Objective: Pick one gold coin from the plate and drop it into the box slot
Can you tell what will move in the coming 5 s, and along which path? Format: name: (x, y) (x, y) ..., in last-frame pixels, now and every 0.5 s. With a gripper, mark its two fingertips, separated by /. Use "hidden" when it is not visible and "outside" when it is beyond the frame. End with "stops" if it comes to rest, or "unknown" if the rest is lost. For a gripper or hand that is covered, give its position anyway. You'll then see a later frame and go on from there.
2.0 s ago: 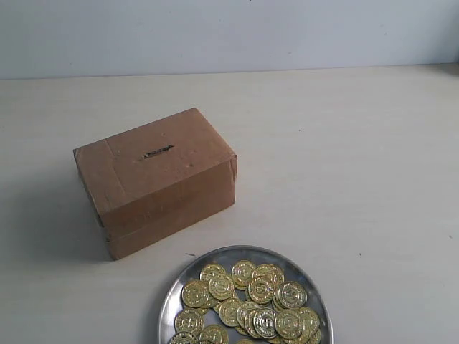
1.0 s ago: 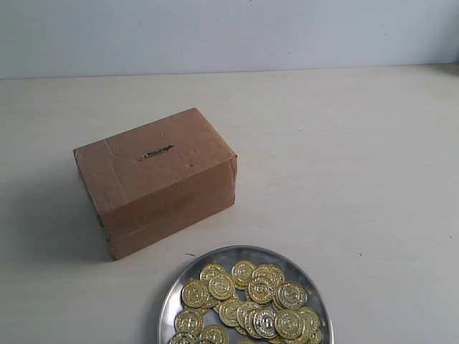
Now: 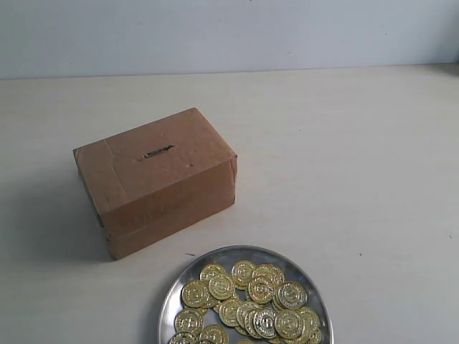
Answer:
robot's right gripper: (458, 93)/(458, 93) (313, 221)/(313, 221) (243, 309)/(243, 308) (202, 337)/(202, 336) (197, 329)/(198, 329) (226, 308)/(226, 307) (266, 342)/(266, 342) outside outside outside/(272, 333) outside/(254, 331)

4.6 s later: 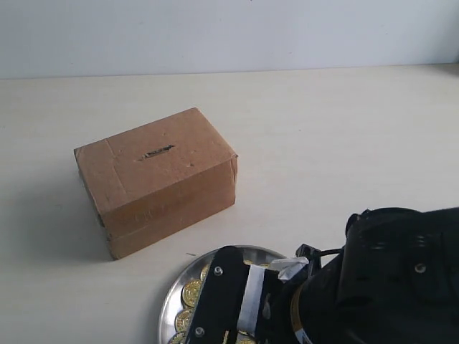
robot's right gripper: outside/(271, 329) outside/(256, 333) outside/(260, 343) outside outside outside outside outside outside/(248, 340) outside outside

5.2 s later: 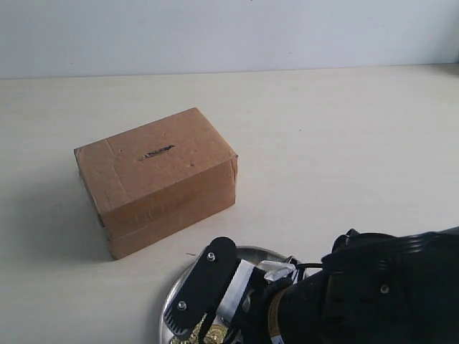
robot's right gripper: outside outside/(247, 340) outside/(226, 327) outside/(220, 331) outside/(211, 335) outside/(215, 340) outside/(213, 341) outside/(213, 341) outside/(223, 311) (222, 335)/(238, 286) (223, 335)/(238, 286)

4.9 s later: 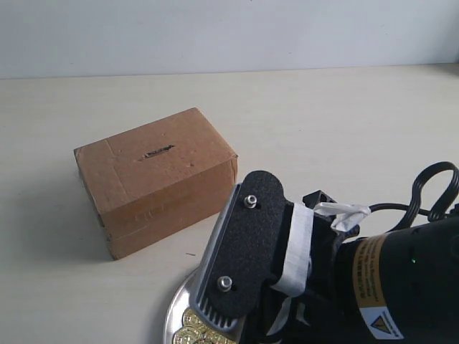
robot's left gripper: outside outside (91, 211)/(92, 211) (146, 272)/(160, 253) (155, 256)/(168, 239) (180, 281)/(195, 268) (197, 297)/(218, 295) (216, 301)/(239, 299) (229, 291)/(254, 288) (230, 293)/(253, 287) (233, 295)/(252, 290)

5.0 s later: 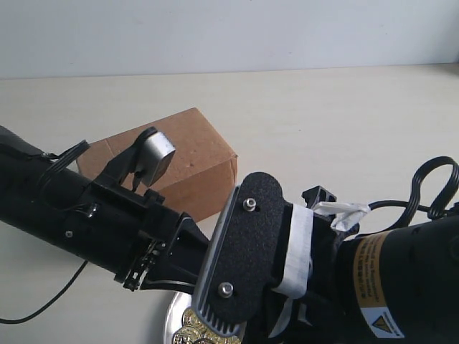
gold coin: hidden hidden hidden hidden hidden hidden hidden (191, 150) (180, 147) (163, 142) (152, 140)
robot's left gripper: (233, 295)/(252, 290) (240, 308)/(261, 306) (241, 307)/(259, 306) (246, 306)/(254, 306) (249, 304)/(250, 304) (249, 305)/(250, 305) (234, 299)/(235, 299) (218, 189)/(219, 190) (166, 129)/(167, 130) (163, 137)/(164, 138) (158, 141)/(158, 142)
robot's right gripper: (226, 331)/(240, 281) (226, 331)/(240, 281) (226, 331)/(240, 281) (226, 331)/(240, 281) (227, 330)/(240, 280) (222, 340)/(246, 263) (290, 316)/(299, 285) (279, 299)/(279, 299) (267, 309)/(267, 309) (257, 309)/(257, 309) (257, 309)/(257, 309)

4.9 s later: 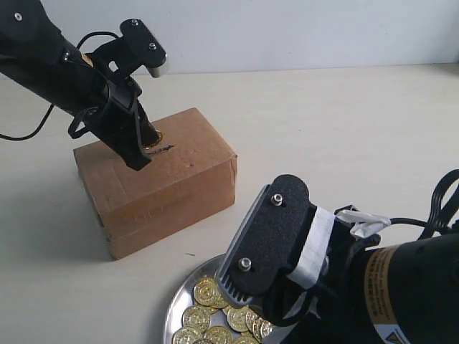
gold coin: (151, 140) (157, 143) (158, 150) hidden hidden hidden hidden hidden hidden hidden hidden
robot's left gripper: (159, 142)/(160, 143) (164, 145)/(164, 146) (165, 152)/(166, 153) (162, 147)/(168, 158) (157, 118)/(163, 130) (113, 26)/(114, 27) (106, 16)/(106, 17) outside stops
robot's right gripper: (257, 309)/(257, 309) (257, 309)/(257, 309) (257, 309)/(257, 309) (257, 309)/(257, 309) (229, 298)/(229, 298) (193, 283)/(194, 282) (192, 278)/(192, 277) outside outside stops

